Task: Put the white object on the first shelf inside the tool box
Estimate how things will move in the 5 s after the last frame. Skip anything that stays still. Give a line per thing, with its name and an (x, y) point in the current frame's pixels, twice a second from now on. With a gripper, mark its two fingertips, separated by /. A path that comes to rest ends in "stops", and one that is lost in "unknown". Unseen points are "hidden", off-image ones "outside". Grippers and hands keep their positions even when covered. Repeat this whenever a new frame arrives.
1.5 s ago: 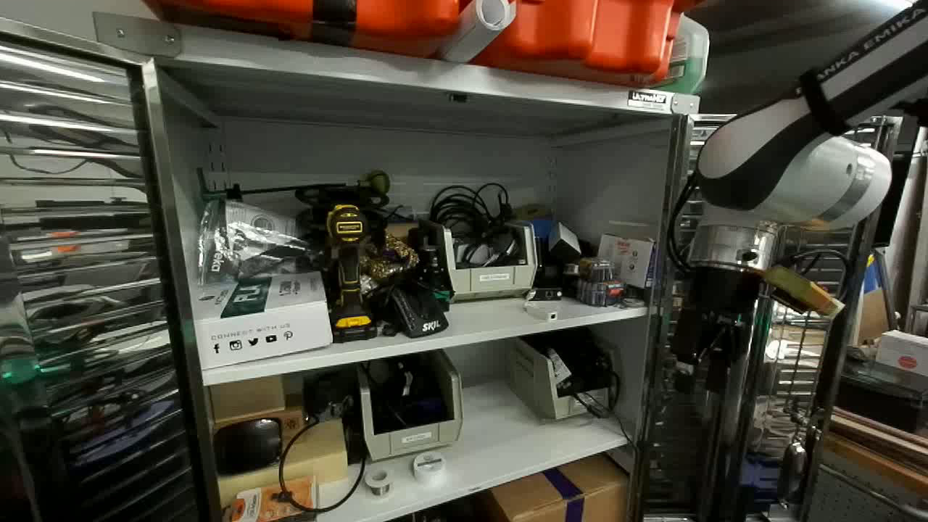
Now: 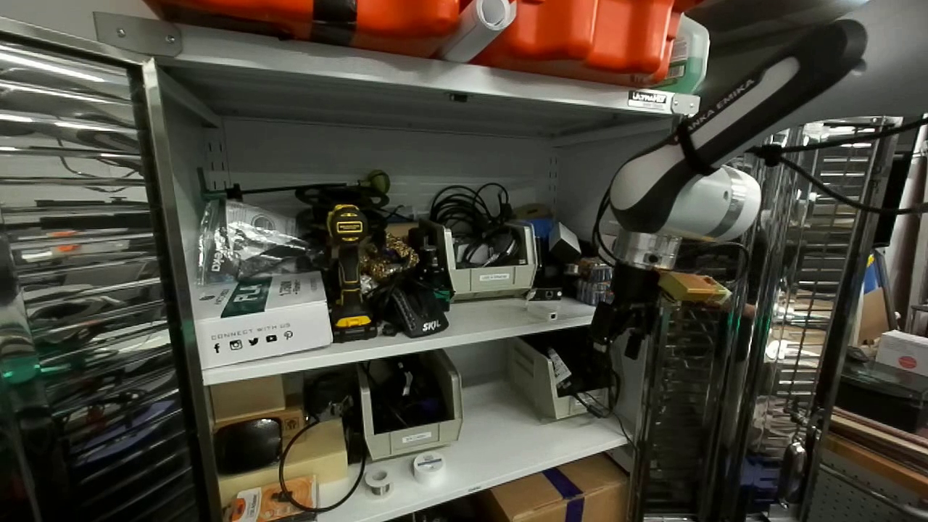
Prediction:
small white block: (541, 310) (541, 310) (541, 310) (541, 310) (541, 310) (540, 309) (534, 300) (528, 284) (520, 264) (500, 237) (497, 213)
gripper: (629, 359)/(600, 366) (601, 318)/(573, 322) (584, 305)/(557, 309) (559, 306)/(533, 311) (558, 311)/(539, 317) (555, 315)/(548, 318) (545, 303)/(538, 306) (541, 299)/(534, 302) (530, 286)/(522, 290) (502, 261)/(493, 265) (504, 218)/(493, 221)

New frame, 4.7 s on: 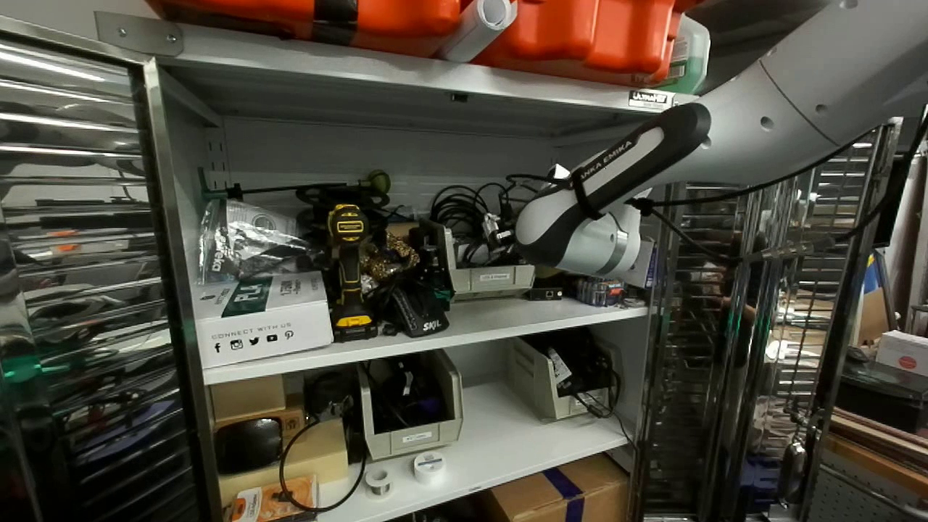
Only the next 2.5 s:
small white block: (493, 228) (498, 206) (492, 222) (484, 240) (477, 257) (477, 257)
gripper: (500, 244)/(490, 247) (504, 219)/(494, 221) (499, 224)/(480, 229) (509, 217)/(478, 224) (529, 242)/(498, 247) (613, 268)/(582, 269)

